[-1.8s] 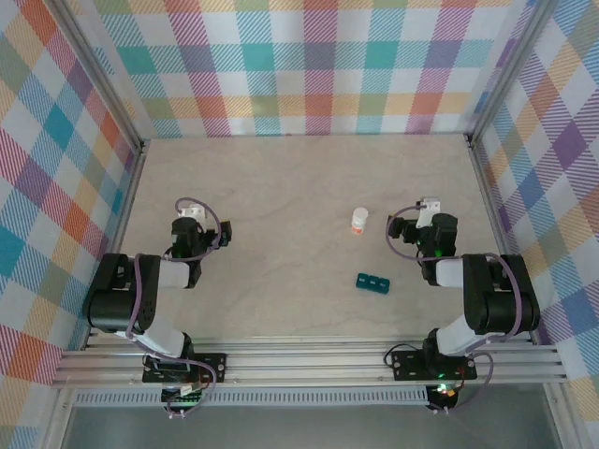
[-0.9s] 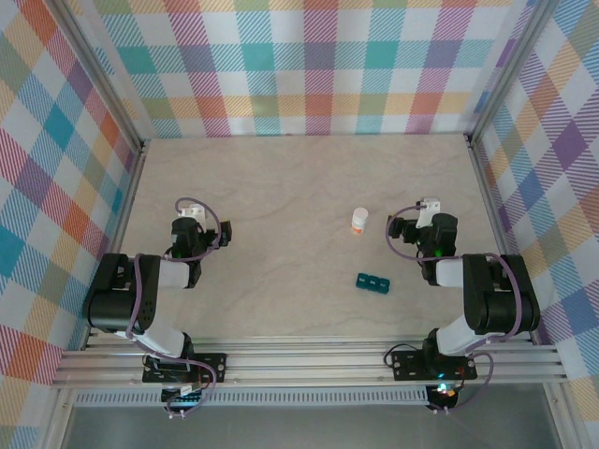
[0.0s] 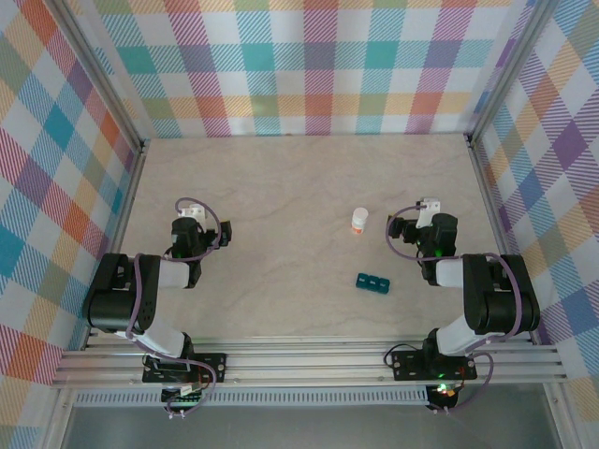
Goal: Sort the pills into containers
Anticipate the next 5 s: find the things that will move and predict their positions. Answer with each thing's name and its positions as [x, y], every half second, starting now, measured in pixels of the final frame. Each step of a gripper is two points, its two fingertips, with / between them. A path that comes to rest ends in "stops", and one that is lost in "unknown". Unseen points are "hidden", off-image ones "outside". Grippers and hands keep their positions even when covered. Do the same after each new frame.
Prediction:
robot's left gripper: [193, 224]/[224, 222] [193, 217]/[223, 216] [186, 209]/[218, 205] [195, 192]/[227, 183] [228, 210]/[257, 202] [233, 219]/[261, 210] [237, 214]/[265, 204] [241, 216]/[268, 207] stops
robot's right gripper: [394, 215]/[424, 214] [396, 209]/[426, 208] [407, 196]/[436, 205] [396, 199]/[419, 213] [377, 224]/[399, 236] [367, 242]/[392, 252] [370, 245]/[397, 255] [371, 273]/[397, 286] [359, 276]/[384, 288] [331, 277]/[358, 286] [341, 273]/[368, 271]

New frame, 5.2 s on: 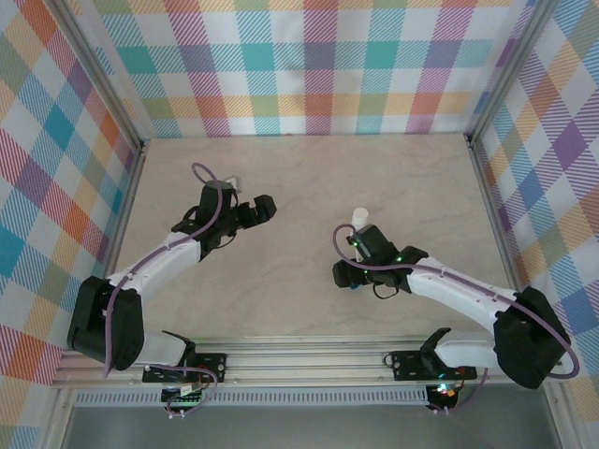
teal pill organizer: [364, 283] [349, 271] [348, 271] [349, 269] [332, 246] [320, 231] stops
robot's left gripper: [245, 215]/[272, 205] [246, 213]/[273, 203] [247, 214]/[273, 203] [250, 215]/[275, 203] [270, 210]/[285, 191] [289, 214]/[301, 195] [297, 217]/[310, 197] [304, 219]/[317, 200] [307, 220]/[320, 201] [309, 219]/[322, 199] [316, 219]/[330, 200]
robot's right gripper: [339, 274]/[364, 268] [340, 281]/[365, 274] [343, 282]/[362, 276] [345, 282]/[356, 279] [327, 257]/[338, 255] [313, 242]/[323, 241] stops

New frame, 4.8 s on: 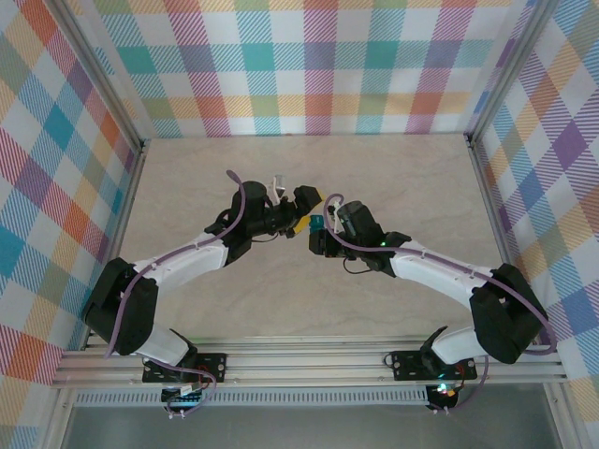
teal pill organizer: [319, 231] [320, 235] [321, 248] [321, 260] stops
robot's left gripper: [311, 219]/[325, 200] [321, 215]/[336, 197] [285, 209]/[304, 192] [274, 214]/[296, 199] [274, 215]/[296, 200] [273, 215]/[297, 202] [262, 238]/[290, 232] [264, 257]/[295, 258] [269, 266]/[299, 274] [275, 261]/[305, 268] [280, 250]/[311, 257]
robot's right gripper: [310, 242]/[320, 242] [311, 245]/[321, 245] [322, 261]/[333, 259] [318, 276]/[329, 270] [318, 278]/[336, 268] [333, 273]/[358, 264] [332, 266]/[357, 265] stops

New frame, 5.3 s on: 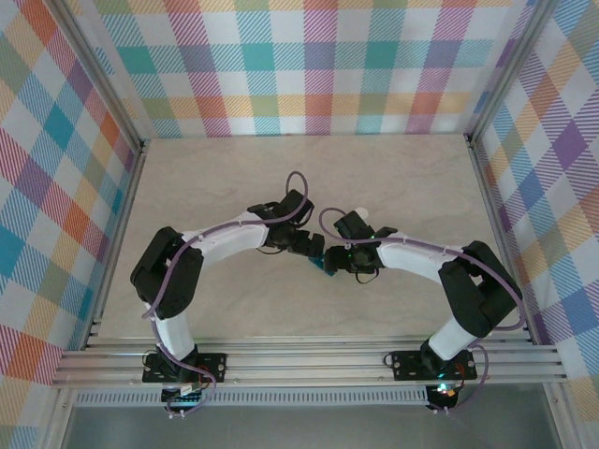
white pill bottle with orange label: [359, 221] [359, 221] [359, 221] [359, 221] [359, 221] [359, 221] [359, 221] [359, 220] [358, 219] [353, 213] [344, 204]
robot's left gripper: [286, 242]/[316, 249] [289, 242]/[319, 249] [293, 236]/[324, 242] [282, 215]/[314, 218] [260, 199]/[292, 197] [258, 190]/[289, 187] [256, 190]/[287, 187] [260, 193]/[289, 189] [271, 193]/[298, 191] [281, 195]/[306, 196] [296, 202]/[317, 217]
robot's right gripper: [331, 265]/[355, 265] [330, 265]/[354, 266] [334, 254]/[360, 256] [356, 223]/[383, 229] [346, 204]/[373, 207] [348, 214]/[370, 215] [350, 216]/[368, 217] [351, 219]/[368, 220] [351, 218]/[364, 219] [348, 207]/[361, 208] [341, 198]/[353, 199]

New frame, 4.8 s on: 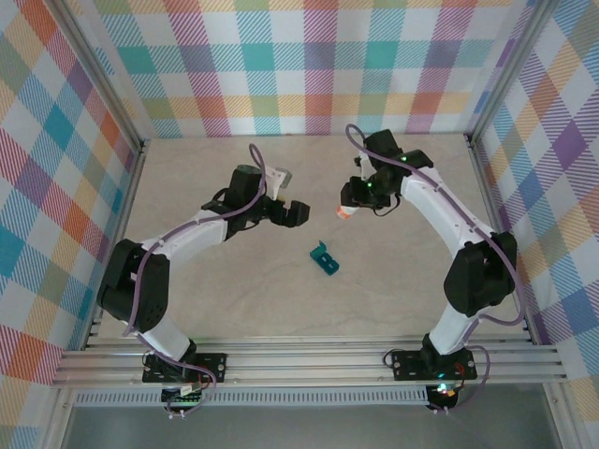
white pill bottle with orange label: [349, 207] [335, 199] [328, 207] [322, 210] [321, 210] [322, 206] [324, 203] [323, 196] [325, 200] [328, 203] [330, 202]
robot's left gripper: [285, 201]/[309, 210] [312, 207]/[329, 232] [308, 201]/[323, 227] [312, 201]/[325, 224] [315, 201]/[326, 221] [317, 205]/[326, 220] [319, 205]/[326, 218] [318, 200]/[326, 211] [318, 206]/[326, 217] [322, 209]/[329, 220] [324, 208]/[331, 218]
robot's right gripper: [345, 203]/[358, 204] [334, 195]/[345, 196] [330, 202]/[339, 203] [323, 204]/[332, 206] [322, 204]/[330, 207] [322, 205]/[330, 207] [320, 204]/[332, 208] [337, 208]/[352, 214] [350, 198]/[365, 211] [350, 181]/[361, 197] [337, 187]/[347, 201]

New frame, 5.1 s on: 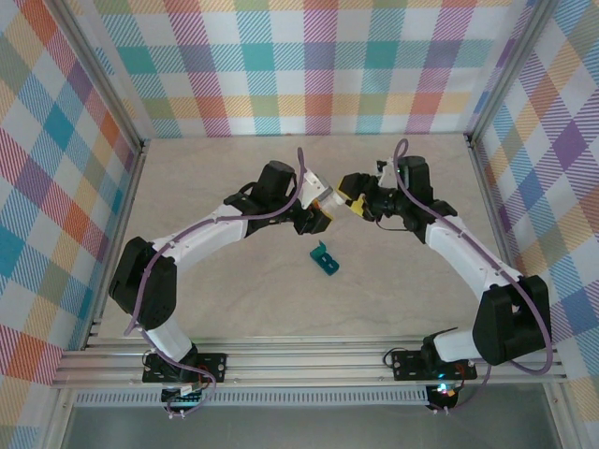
white pill bottle with orange label: [330, 202] [327, 201] [323, 200] [319, 193] [321, 196] [322, 198] [322, 196] [323, 195] [324, 195] [328, 198] [328, 198]
robot's left gripper: [323, 209]/[330, 219] [323, 210]/[330, 220] [322, 208]/[327, 217] [312, 194]/[320, 202] [314, 200]/[322, 210] [320, 205]/[327, 216] stops
robot's right gripper: [336, 188]/[346, 201] [332, 193]/[339, 201] [327, 191]/[332, 193] [334, 187]/[346, 192] [332, 181]/[344, 194] [328, 184]/[338, 195] [327, 189]/[333, 194] [326, 193]/[335, 194] [339, 187]/[353, 197] [334, 181]/[345, 193] [330, 185]/[338, 194]

